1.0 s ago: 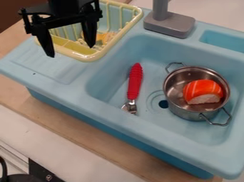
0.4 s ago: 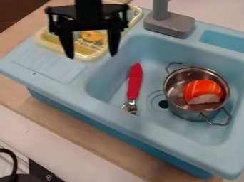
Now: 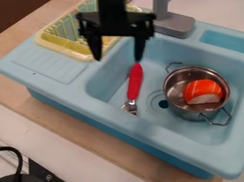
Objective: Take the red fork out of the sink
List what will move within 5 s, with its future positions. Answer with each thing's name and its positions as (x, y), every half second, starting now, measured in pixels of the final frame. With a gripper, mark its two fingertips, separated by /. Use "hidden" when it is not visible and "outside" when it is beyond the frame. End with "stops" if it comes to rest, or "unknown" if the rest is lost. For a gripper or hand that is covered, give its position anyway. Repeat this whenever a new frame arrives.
red-handled fork: (133, 92) (133, 92) (133, 92) (133, 92) (133, 92) (133, 92) (133, 92) (130, 89) (124, 87) (123, 81) (122, 75)
black robot gripper: (98, 60)/(138, 61) (117, 70)/(152, 76) (120, 75)/(153, 84) (123, 78)/(155, 89) (122, 81)/(153, 92) (123, 83)/(152, 94) (128, 83)/(151, 93) (128, 80)/(145, 86) (121, 75)/(136, 81) (120, 65)/(136, 70) (118, 54)/(136, 59)

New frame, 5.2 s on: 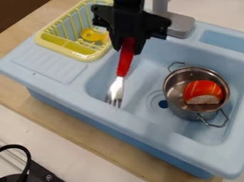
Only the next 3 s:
red-handled fork: (122, 72) (119, 58) (102, 42) (77, 45) (60, 55) stops
black robot gripper: (117, 50)/(136, 54) (112, 36)/(133, 38) (90, 24)/(110, 22) (60, 33)/(78, 29) (42, 48)/(58, 43) (37, 45)/(60, 37) (33, 36)/(65, 25)

